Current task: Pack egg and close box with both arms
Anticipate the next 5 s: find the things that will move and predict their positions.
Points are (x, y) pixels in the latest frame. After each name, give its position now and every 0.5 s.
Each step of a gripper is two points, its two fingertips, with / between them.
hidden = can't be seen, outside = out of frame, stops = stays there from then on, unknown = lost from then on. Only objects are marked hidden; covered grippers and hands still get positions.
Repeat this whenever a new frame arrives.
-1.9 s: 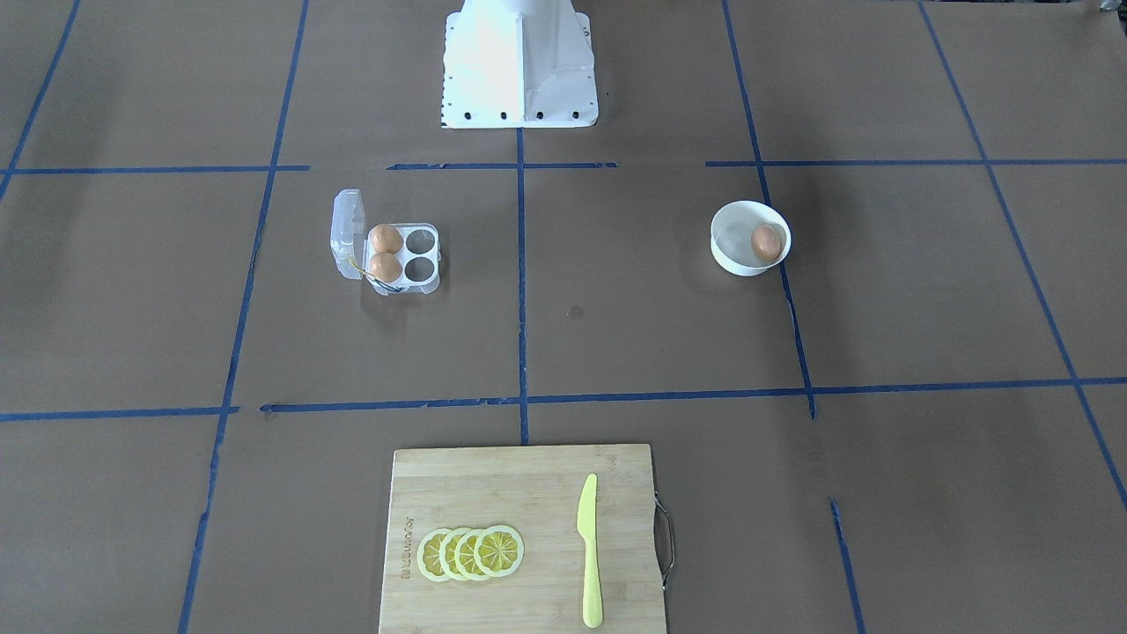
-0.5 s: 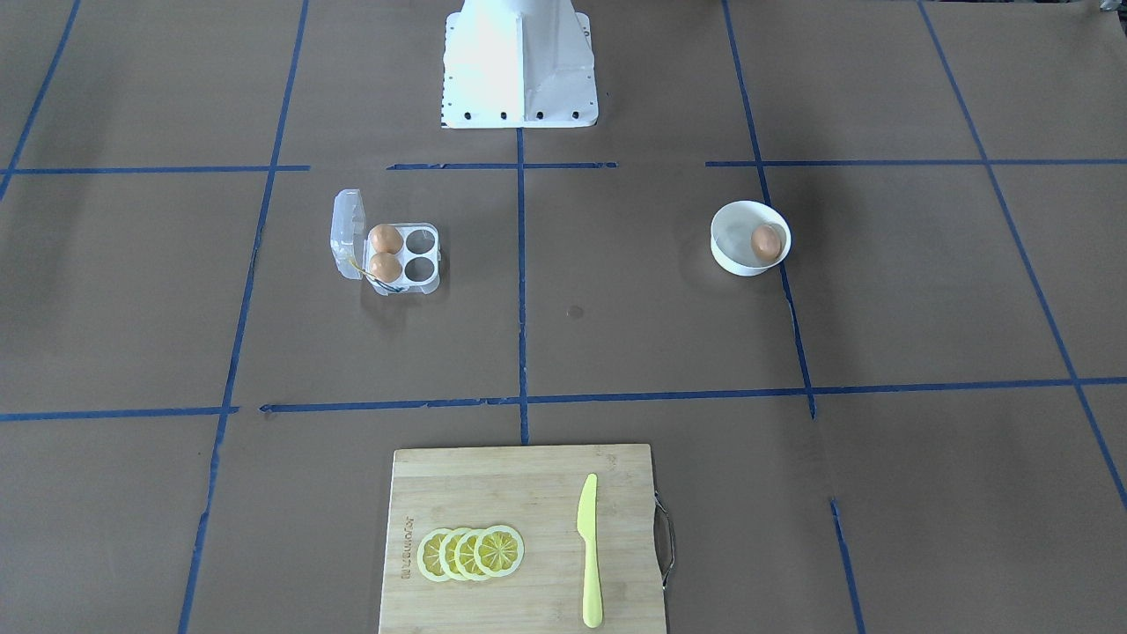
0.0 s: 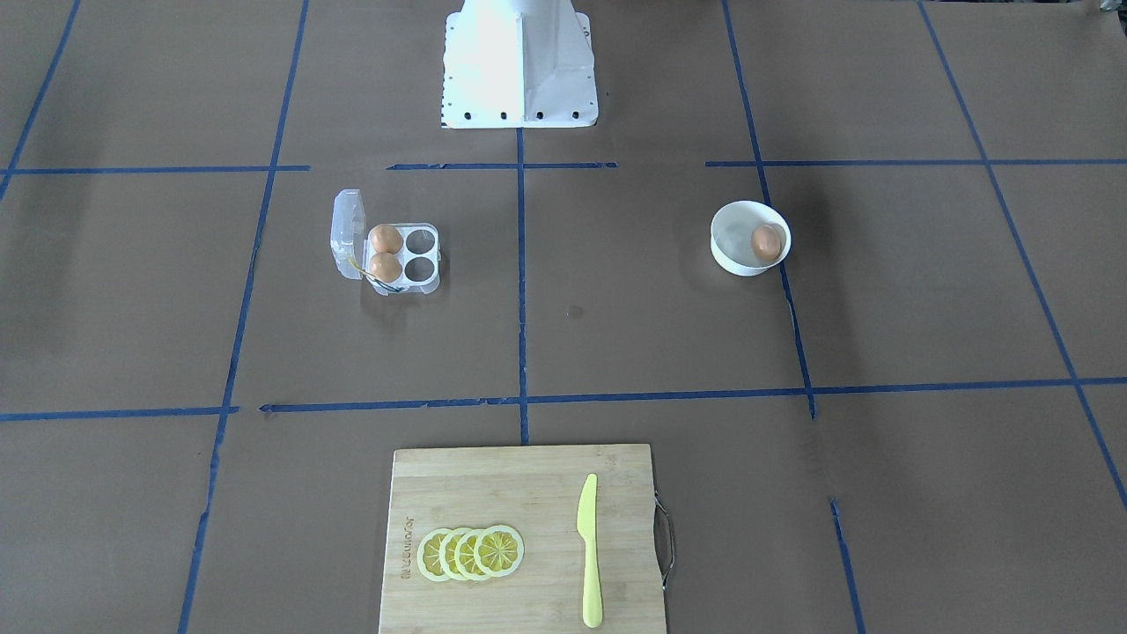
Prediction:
robot's left gripper: outside outside (1079, 278)/(1010, 237) (919, 259)/(860, 230) (814, 232)/(768, 218) (784, 237)/(741, 230) stops

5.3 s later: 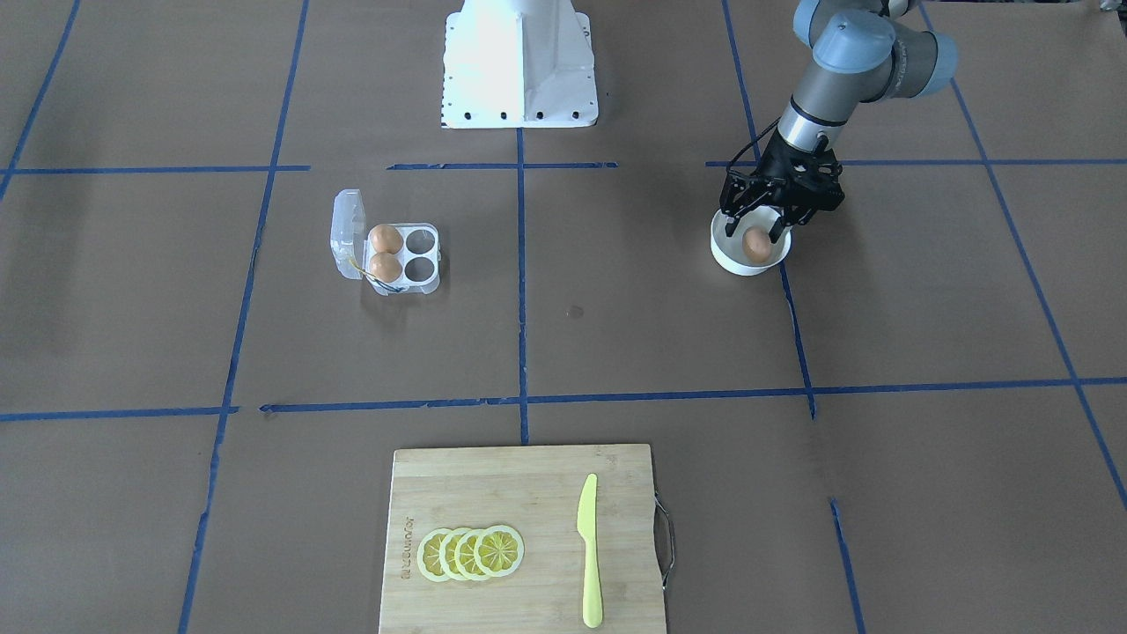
brown egg: (757, 243) (751, 243) (744, 243) (741, 243) (746, 243) (752, 243) (733, 244) (649, 250) (567, 254) (489, 255) (434, 236)
robot's left gripper: (770, 240)/(730, 234) (767, 242)/(726, 235) (764, 243)/(725, 237) (757, 248)/(720, 243) (752, 249)/(722, 244) (768, 251)/(739, 244) (754, 248)/(724, 235) (661, 258)/(632, 237) (585, 271)/(563, 245) (500, 271)/(482, 246) (441, 250)/(426, 226)

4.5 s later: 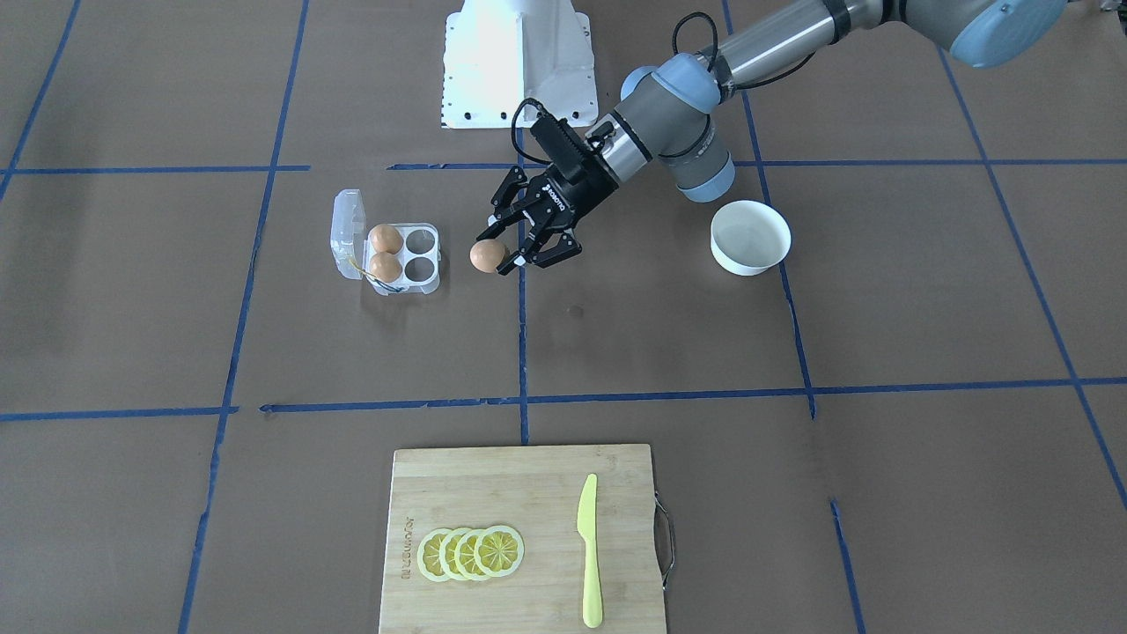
brown egg: (488, 255) (433, 236) (425, 235) stops
robot's left gripper: (499, 271)/(482, 245) (440, 250)/(425, 226) (419, 246)/(404, 222) (414, 241)/(400, 217) (417, 243)/(399, 212) (416, 242)/(393, 202) (440, 234)/(405, 182) (621, 276)/(565, 231) (896, 311)/(814, 281) outside/(1082, 293) outside

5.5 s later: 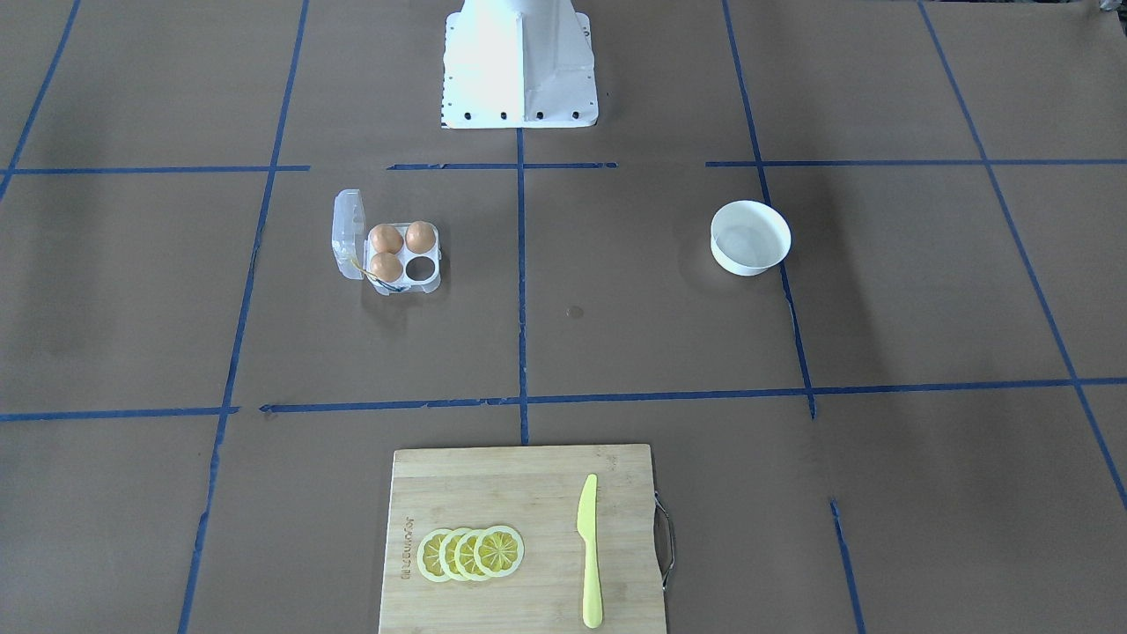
robot's right gripper: outside (57, 236)/(5, 243) (196, 225)/(193, 226) (319, 227)/(319, 227) (368, 225)/(368, 225) (314, 255)/(313, 255) (195, 287)/(168, 289) (9, 263)/outside outside outside outside

